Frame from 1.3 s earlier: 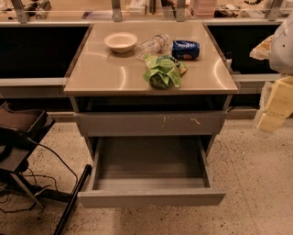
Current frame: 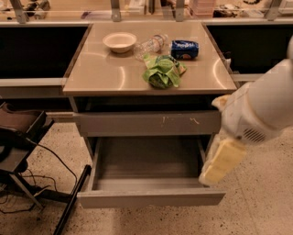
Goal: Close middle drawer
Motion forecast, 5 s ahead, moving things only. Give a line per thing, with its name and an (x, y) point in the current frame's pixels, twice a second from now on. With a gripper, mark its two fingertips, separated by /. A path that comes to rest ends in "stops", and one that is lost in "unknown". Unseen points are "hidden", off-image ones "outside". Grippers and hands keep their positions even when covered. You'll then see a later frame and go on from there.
gray drawer: (151, 170) (151, 170) (151, 170) (151, 170) (151, 170) (151, 170) (151, 170) (151, 170) (151, 168) (151, 160) (151, 157)
robot gripper: (205, 183)/(213, 103) (191, 209)/(200, 141) (177, 233)/(187, 179) (178, 233)/(188, 189) (177, 233)/(188, 193) (176, 233)/(187, 193) (175, 233)/(187, 194) (172, 233)/(187, 194) (169, 232)/(187, 189) (166, 217)/(184, 177) (162, 209)/(180, 168)

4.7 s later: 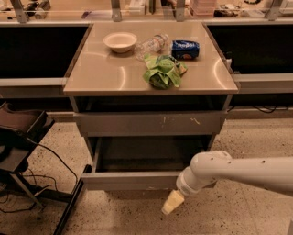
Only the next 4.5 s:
gray drawer: (151, 158) (151, 157) (151, 156) (151, 156) (151, 156) (151, 155) (151, 152) (150, 147) (149, 142) (149, 141)
robot gripper: (165, 212)/(183, 173) (160, 208)/(178, 166) (162, 213)/(179, 169) (170, 225)/(192, 179) (170, 227)/(189, 181) (167, 219)/(184, 176) (163, 207)/(181, 168) (162, 190)/(181, 156) (162, 177)/(182, 146) (161, 177)/(182, 146)

